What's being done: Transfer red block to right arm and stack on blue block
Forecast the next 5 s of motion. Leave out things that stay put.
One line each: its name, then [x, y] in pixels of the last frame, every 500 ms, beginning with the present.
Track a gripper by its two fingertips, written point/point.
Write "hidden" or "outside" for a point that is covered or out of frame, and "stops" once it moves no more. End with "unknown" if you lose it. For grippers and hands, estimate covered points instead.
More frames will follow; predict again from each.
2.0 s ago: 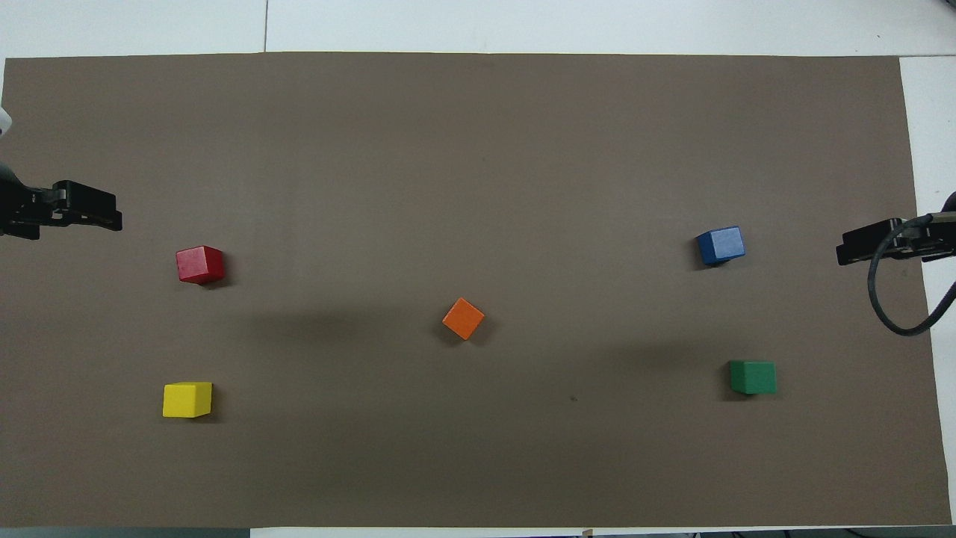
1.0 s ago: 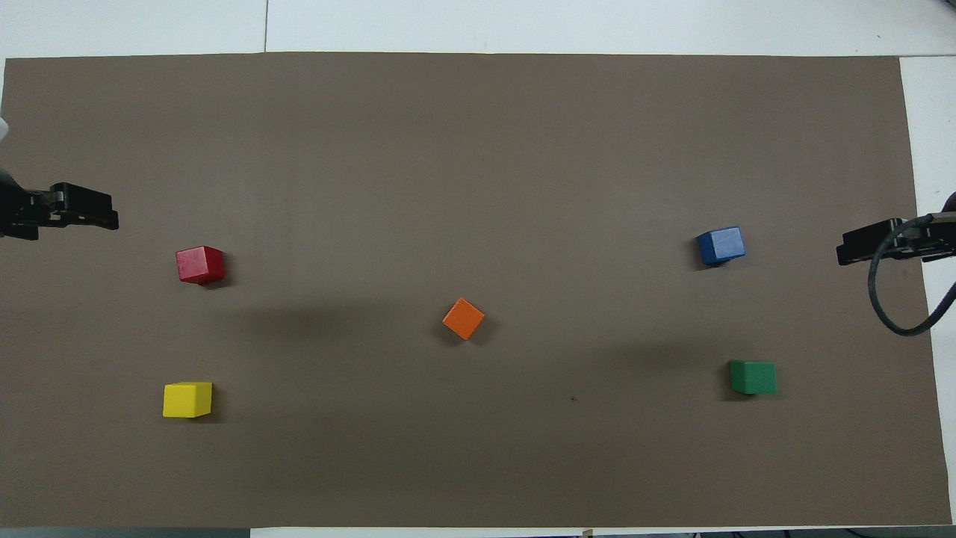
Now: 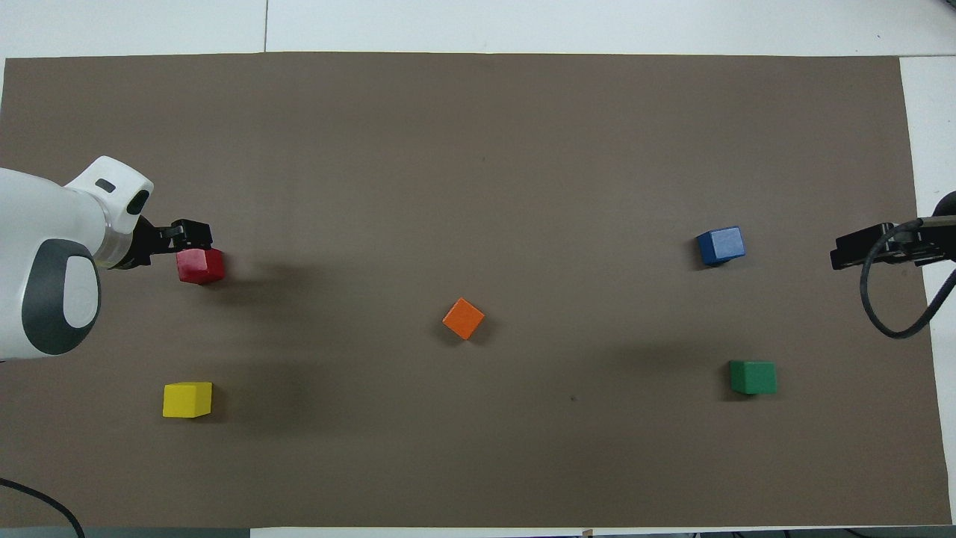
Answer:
red block: [200, 266] [200, 266] [202, 266] [204, 265] [201, 257] [262, 218] [390, 194] [474, 196] [518, 209] [565, 232] [597, 250]
robot's left gripper: [206, 243]/[150, 258] [220, 247]/[168, 261] [232, 253]/[182, 267] [228, 258]/[192, 267] [218, 247]/[190, 258] [282, 199]/[264, 228] [407, 169]/[403, 209] [485, 174]/[492, 215] [528, 190]/[535, 232] [580, 209]/[589, 252] [603, 224]/[613, 266]
robot's right gripper: [916, 256]/[838, 259] [913, 257]/[836, 261] [912, 258]/[835, 261] [912, 258]/[835, 262] [912, 257]/[835, 260] [899, 255]/[824, 258] [845, 256]/[790, 255] [761, 266]/[757, 250] [714, 284]/[750, 273] [664, 256]/[713, 246] [622, 245]/[673, 234]

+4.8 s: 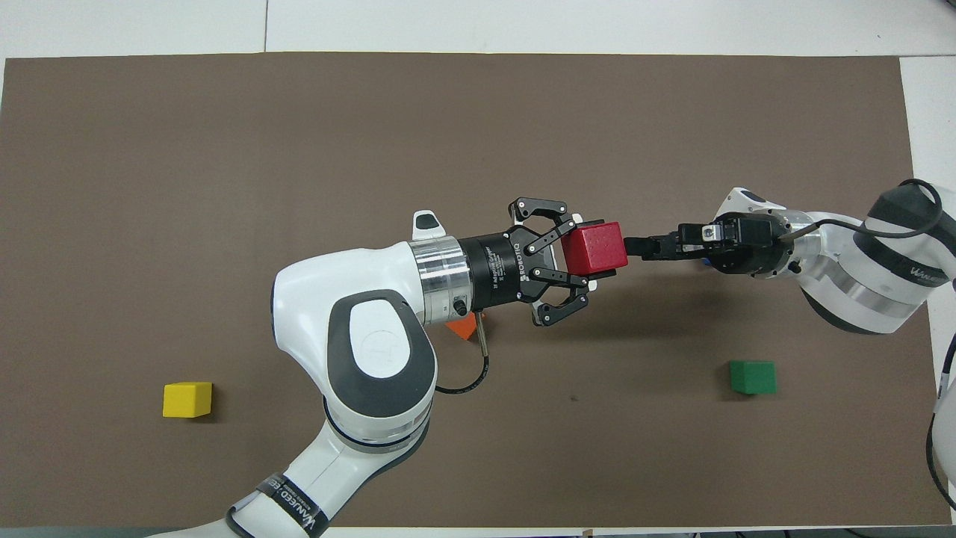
robot's right gripper: [626, 245]/[677, 234] [619, 242]/[665, 230] [589, 242]/[624, 229] [589, 244]/[625, 230] [592, 247]/[631, 234] [594, 255]/[633, 242] [581, 258]/[617, 246] [569, 259]/[603, 247] [572, 252]/[594, 243] stops

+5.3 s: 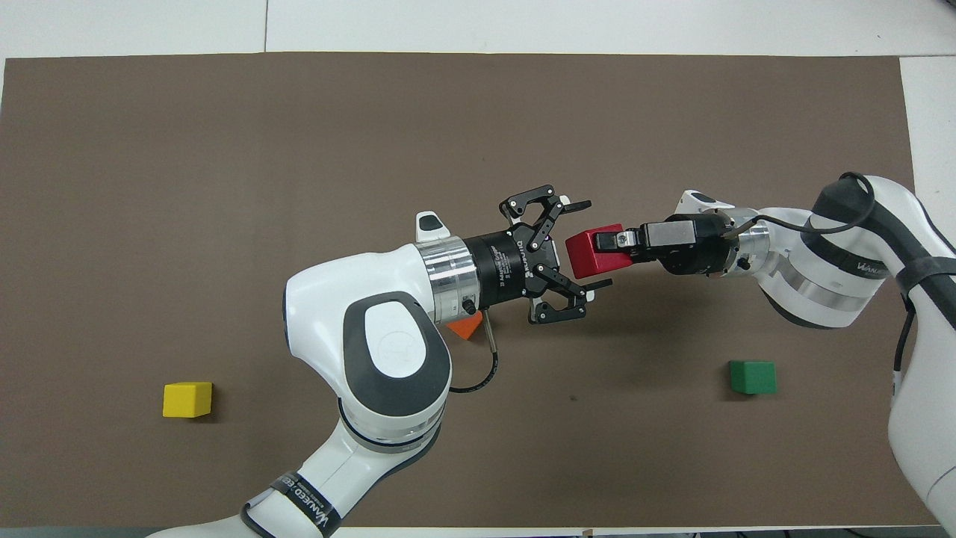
red block: [599, 251] [598, 247] [599, 238] [618, 219] [669, 200] [769, 213] [797, 194] [770, 179] [740, 208] [761, 222] [752, 230]
robot's left gripper: [587, 203]/[607, 275] [528, 172]/[541, 245] [393, 155]/[395, 225] [264, 212]/[236, 267] [184, 226]/[124, 267] [117, 237]/[36, 255] [111, 270]/[16, 282] [109, 279]/[20, 295] [110, 270]/[23, 287] [147, 259]/[68, 274] [157, 278]/[80, 293]
robot's right gripper: [573, 251]/[593, 242] [571, 244]/[592, 235] [571, 245]/[591, 236] [587, 212]/[601, 194] [651, 208]/[642, 187] [772, 211]/[739, 202] [831, 179]/[789, 180] [779, 170]/[742, 171] [749, 201]/[716, 207] [771, 215]/[738, 220] [762, 223]/[730, 228]

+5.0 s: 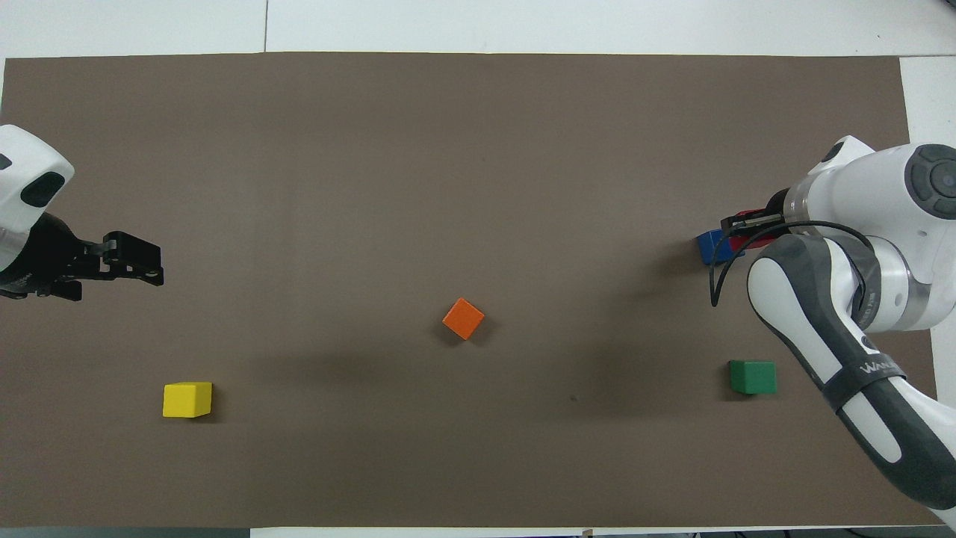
red block: [753, 230] [746, 235] [740, 238] stops
robot's left gripper: [157, 278]/[81, 293] [170, 271]/[96, 285] [138, 268]/[57, 284] [148, 262]/[68, 277] [149, 242]/[71, 257] stops
robot's right gripper: [762, 223]/[730, 228] [759, 228]/[727, 231] [752, 232]/[720, 234] [745, 232]/[714, 234] [746, 231]/[714, 234] [748, 232]/[716, 234] [748, 232]/[716, 235] [748, 232]/[717, 236] [748, 232]/[717, 236] [761, 232]/[709, 238] [761, 233]/[707, 239]

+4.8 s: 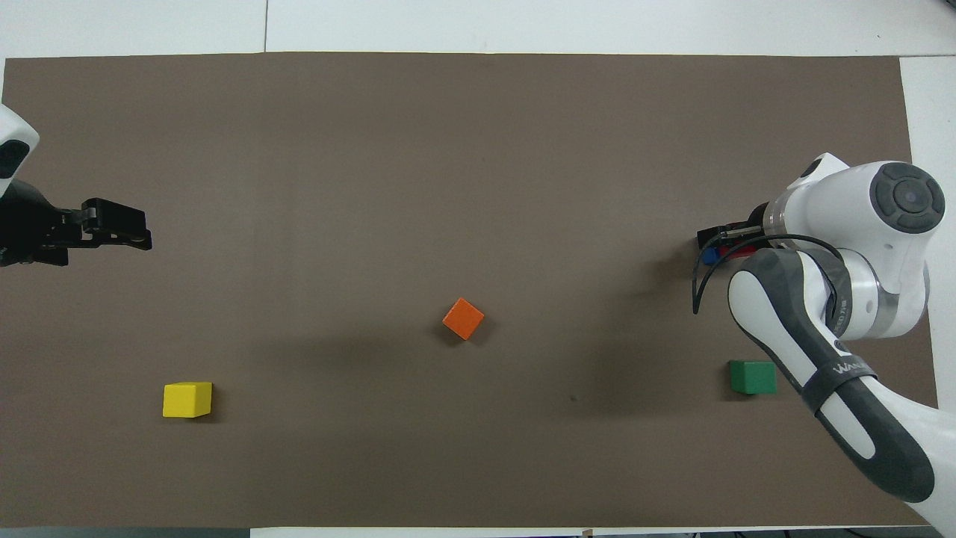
robot's right gripper: [762, 233]/[708, 239] [767, 227]/[712, 233] [801, 211]/[739, 217] [855, 218]/[784, 225] [917, 229]/[841, 239] outside/[881, 239] outside/[913, 255] outside/[906, 253] [937, 237]/[851, 239] [955, 239]/[869, 238] [955, 239]/[869, 239]

